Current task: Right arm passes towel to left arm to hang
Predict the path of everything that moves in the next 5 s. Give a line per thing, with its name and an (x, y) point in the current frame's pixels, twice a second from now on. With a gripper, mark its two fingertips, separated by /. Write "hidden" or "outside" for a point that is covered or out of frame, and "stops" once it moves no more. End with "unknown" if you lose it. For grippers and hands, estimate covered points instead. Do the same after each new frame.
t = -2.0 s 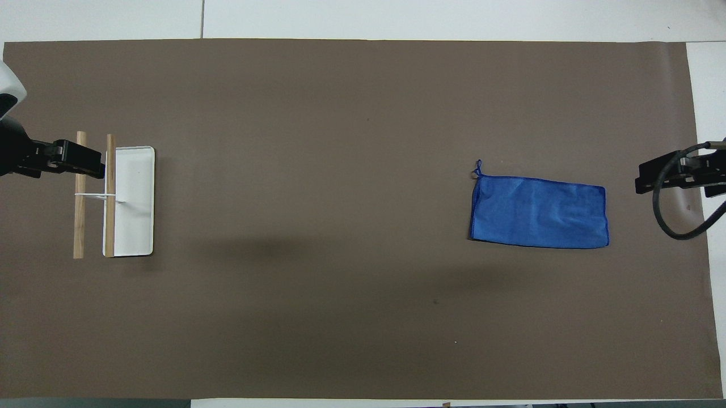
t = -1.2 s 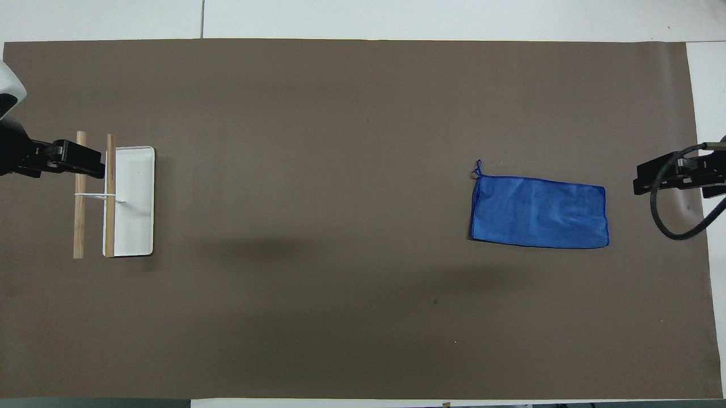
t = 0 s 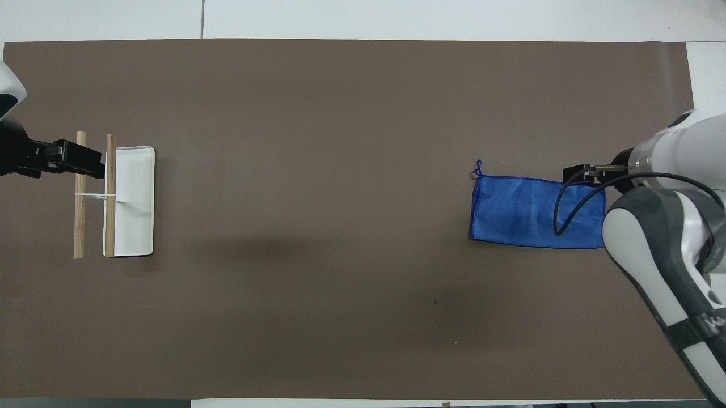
blue towel: (539, 212) (539, 212) (539, 212) (539, 212) (542, 203) (548, 178) (488, 155) (377, 122) (291, 121) (264, 126) (263, 128)
robot's left gripper: (98, 171)/(38, 171) (98, 171)/(38, 171) (98, 171)/(38, 171) (98, 171)/(38, 171) (98, 171)/(38, 171) (98, 171)/(38, 171) (99, 171)/(39, 171) (101, 169)/(40, 172) (155, 153)/(108, 175) (214, 129)/(194, 179) (244, 119)/(240, 176)
robot's right gripper: (617, 183)/(569, 181) (582, 197)/(541, 198) (579, 207)/(539, 207) (567, 208)/(540, 206) (551, 204)/(550, 204) (565, 169)/(563, 169) (512, 137)/(510, 136) (393, 99)/(392, 96) (308, 94)/(308, 92) (281, 102)/(281, 99) (281, 103)/(280, 100)

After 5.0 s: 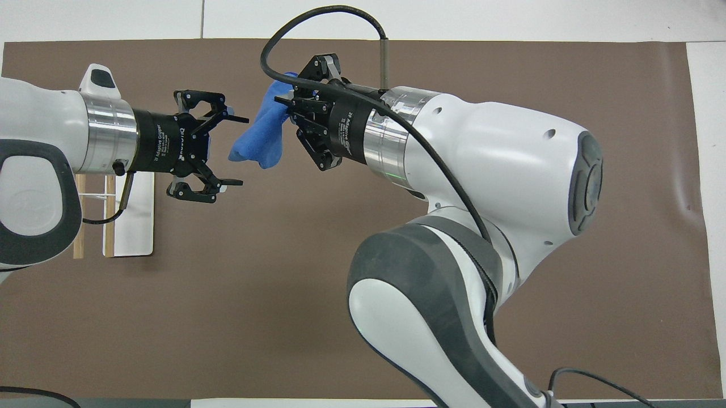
blue towel: (263, 128) (264, 128) (259, 133) (231, 165) (216, 164) (114, 157) (86, 178) (90, 181) (99, 183) (109, 182) (109, 182)
robot's left gripper: (243, 119)/(238, 176) (261, 129)/(260, 155) (253, 137)/(253, 138) (226, 139)/(226, 140) (172, 134)/(171, 135) (70, 136)/(69, 137) (14, 162)/(13, 163) (16, 182)/(16, 183) (21, 186)/(20, 190) outside (52, 115)/(17, 153)
robot's right gripper: (281, 103)/(280, 100) (281, 103)/(281, 100) (286, 101)/(286, 97) (348, 116)/(334, 63) (483, 119)/(444, 86) (601, 152)/(547, 143) (687, 175)/(622, 165) (680, 180)/(615, 171) (683, 187)/(618, 178) (696, 190)/(630, 179) (684, 191)/(618, 181)

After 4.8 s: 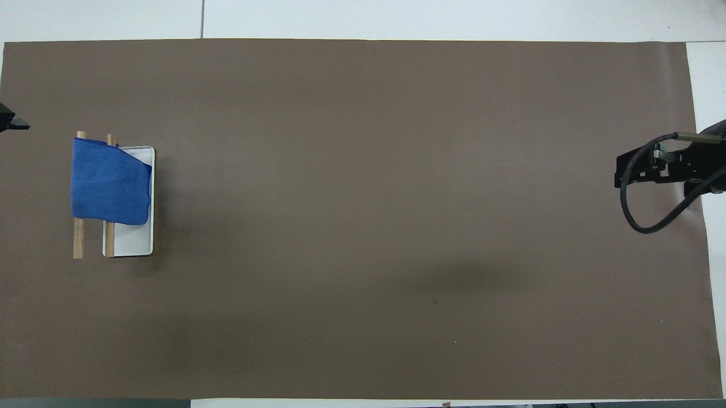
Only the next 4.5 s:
robot's left gripper: (23, 123)/outside (104, 117)/(62, 150) (113, 143)/(60, 165) (112, 162)/(56, 171) (113, 183)/(57, 187) (124, 191)/(67, 191) (112, 189)/(54, 190) stops
robot's right gripper: (684, 190)/(618, 181) (685, 191)/(619, 181) (696, 191)/(631, 180) (697, 188)/(632, 178) (697, 185)/(632, 181) stops

